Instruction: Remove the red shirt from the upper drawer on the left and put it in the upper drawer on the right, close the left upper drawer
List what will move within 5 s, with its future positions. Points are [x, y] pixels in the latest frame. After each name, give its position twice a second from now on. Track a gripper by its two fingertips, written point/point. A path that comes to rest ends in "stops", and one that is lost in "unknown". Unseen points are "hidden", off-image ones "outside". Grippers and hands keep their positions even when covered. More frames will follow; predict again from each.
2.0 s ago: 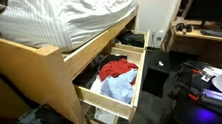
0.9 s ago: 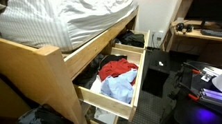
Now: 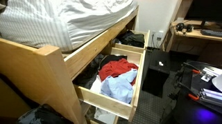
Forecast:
gripper: outside outside [144, 9]/[146, 8] [142, 12]/[143, 12] [135, 34]/[134, 37] [135, 37]/[133, 40] [130, 50]/[125, 55] [131, 50]/[125, 56] [130, 61]/[127, 67] [128, 62]/[128, 68] [128, 60]/[124, 66]

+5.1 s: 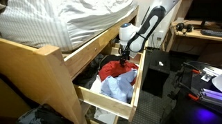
gripper: [128, 60]/[123, 66] [127, 61]/[122, 66] [124, 62]/[117, 66] [117, 66]/[114, 67] [116, 67]/[116, 67] [119, 67]/[117, 67] [122, 67]/[118, 69] [129, 66]/[122, 70] [126, 64]/[119, 67] [123, 65]/[120, 66] [122, 66]/[121, 66]

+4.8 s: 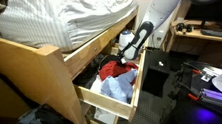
red shirt: [118, 70] [120, 67] [133, 55] [139, 35] [142, 18] [141, 19] [135, 24] [150, 27] [159, 30] [155, 34] [153, 32]
gripper: [122, 66]/[121, 66] [125, 59]/[125, 59] [142, 39]/[142, 40] [150, 16]/[149, 16] outside outside outside [162, 9]/[161, 8] [183, 4]/[182, 3] [164, 18]/[164, 17] [158, 15]/[157, 15]

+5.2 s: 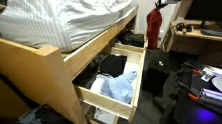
red shirt: [154, 28] [152, 20] [145, 12] [129, 19] [128, 41] stops
gripper: [158, 10]/[157, 10] outside outside outside outside outside outside [148, 1]/[139, 4] outside [145, 15]/[138, 17] [148, 22]/[140, 25]

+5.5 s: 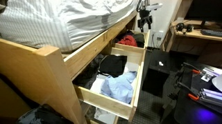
gripper: [149, 29]/[142, 32] [153, 35]/[148, 38] [158, 37]/[153, 41] [169, 42]/[163, 49] [171, 46]/[165, 54] [169, 47]/[162, 55] [165, 52]/[158, 60] [163, 53]/[156, 58] [163, 52]/[155, 59] [162, 53]/[154, 59] [155, 56]/[147, 60]

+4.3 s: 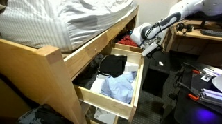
light wooden drawer: [109, 80] [106, 79] [103, 78] [99, 77] [95, 75] [95, 75] [95, 75] [94, 75] [91, 74] [87, 73] [83, 71]
gripper: [163, 53]/[155, 59] [158, 55]/[150, 60] [153, 56]/[145, 60] [146, 51]/[138, 56] [141, 48]/[134, 53] [143, 55]/[135, 59] [143, 65]/[134, 67] [139, 62]/[130, 63] [133, 57]/[125, 59] [129, 55]/[122, 58] [121, 56]/[114, 58]

